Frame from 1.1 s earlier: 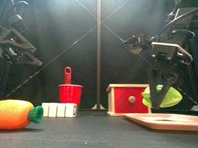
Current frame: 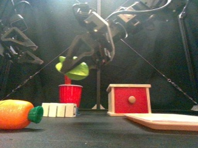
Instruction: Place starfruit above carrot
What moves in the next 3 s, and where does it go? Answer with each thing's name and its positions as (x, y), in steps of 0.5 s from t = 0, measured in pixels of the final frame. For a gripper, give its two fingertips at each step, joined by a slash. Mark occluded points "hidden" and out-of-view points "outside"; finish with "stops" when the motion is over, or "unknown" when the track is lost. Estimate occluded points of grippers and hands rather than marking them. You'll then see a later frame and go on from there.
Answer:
green starfruit: (73, 68) (53, 82) (50, 95) (49, 101) (48, 105) (50, 109) (50, 110)
left gripper: (37, 48)/(43, 62) (36, 50)/(42, 64) (36, 50)/(42, 64) (37, 51)/(42, 65) (37, 51)/(42, 65) stops
right gripper: (62, 73)/(72, 69) (41, 89)/(54, 84) (38, 103)/(52, 97) (37, 109)/(51, 102) (35, 111)/(52, 104) (31, 108)/(58, 102) (27, 104)/(56, 99)

